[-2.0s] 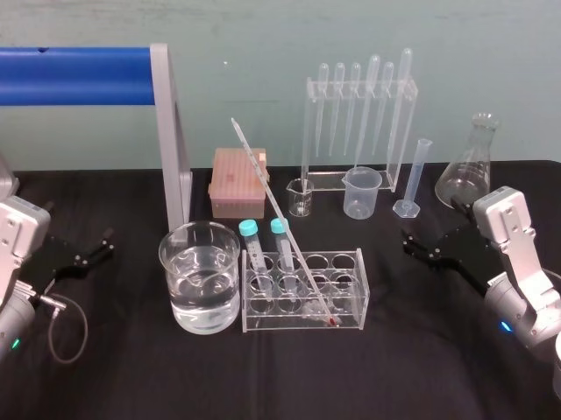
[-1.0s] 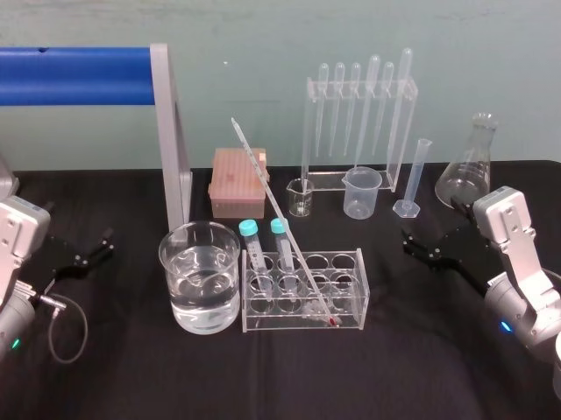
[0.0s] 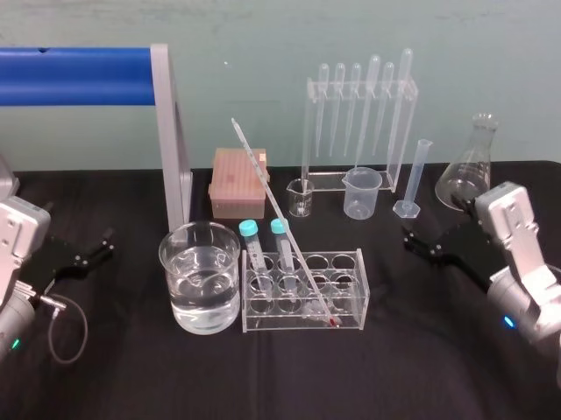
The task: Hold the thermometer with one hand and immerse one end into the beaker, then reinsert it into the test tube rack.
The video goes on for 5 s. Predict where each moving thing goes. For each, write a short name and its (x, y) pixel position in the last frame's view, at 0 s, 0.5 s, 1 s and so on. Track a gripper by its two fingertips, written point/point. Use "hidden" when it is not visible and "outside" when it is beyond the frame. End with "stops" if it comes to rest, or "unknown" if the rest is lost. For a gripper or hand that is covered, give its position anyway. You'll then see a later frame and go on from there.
glass thermometer with red bulb: (284, 222) (284, 222) (284, 222) (284, 222) (284, 222) (284, 222) (284, 222) (284, 211) (283, 157) (283, 103) (240, 60)
robot's right gripper: (404, 220)/(450, 195) (363, 202)/(401, 181) (274, 199)/(307, 168) (231, 186)/(265, 155) (229, 189)/(263, 159) (228, 189)/(261, 158) (233, 183)/(255, 163) (244, 176)/(250, 171) (248, 169)/(251, 167) (269, 98)/(272, 95) outside

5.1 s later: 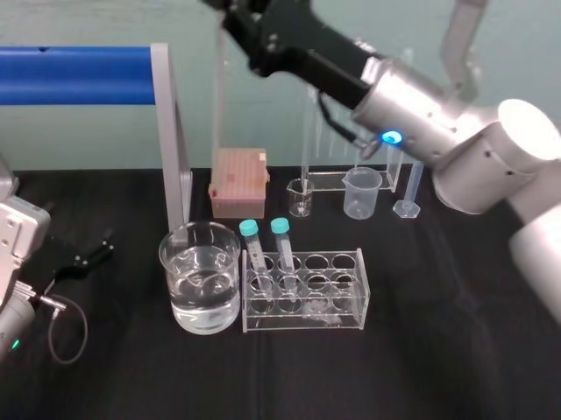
glass thermometer with red bulb: (219, 54) (178, 145) (183, 203) (184, 205) (184, 207) stops
robot's right gripper: outside (154, 98)/(157, 95) (158, 154)/(160, 152) (160, 160)/(162, 157) stops

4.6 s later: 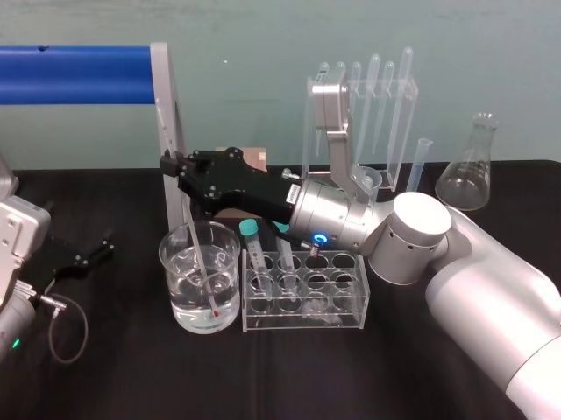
glass thermometer with red bulb: (187, 207) (187, 209) (187, 211) (186, 212) (186, 212) (183, 187) (178, 145) (265, 47) (330, 143) (314, 175) (298, 200)
robot's right gripper: (161, 159)/(163, 156) (160, 160)/(163, 157) (160, 163)/(163, 160) (160, 163)/(162, 160) (160, 164)/(162, 161) (159, 164)/(162, 162) (157, 95)/(160, 92) outside (319, 90)/(321, 88) (298, 123)/(300, 120) (273, 160)/(275, 157)

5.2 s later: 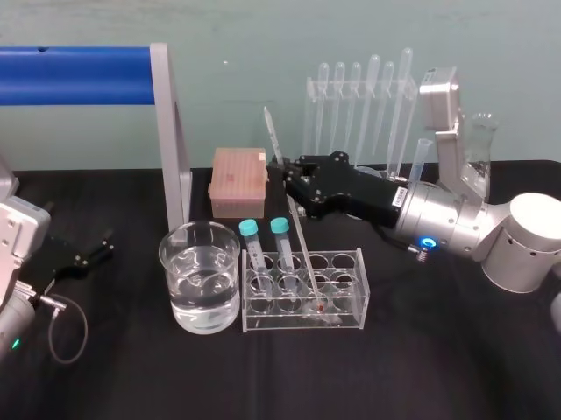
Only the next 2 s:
glass thermometer with red bulb: (294, 209) (293, 210) (289, 214) (283, 223) (283, 223)
robot's right gripper: (269, 165)/(271, 162) (265, 167)/(267, 164) (263, 168)/(268, 161) (254, 174)/(271, 152) (340, 119)/(380, 104)

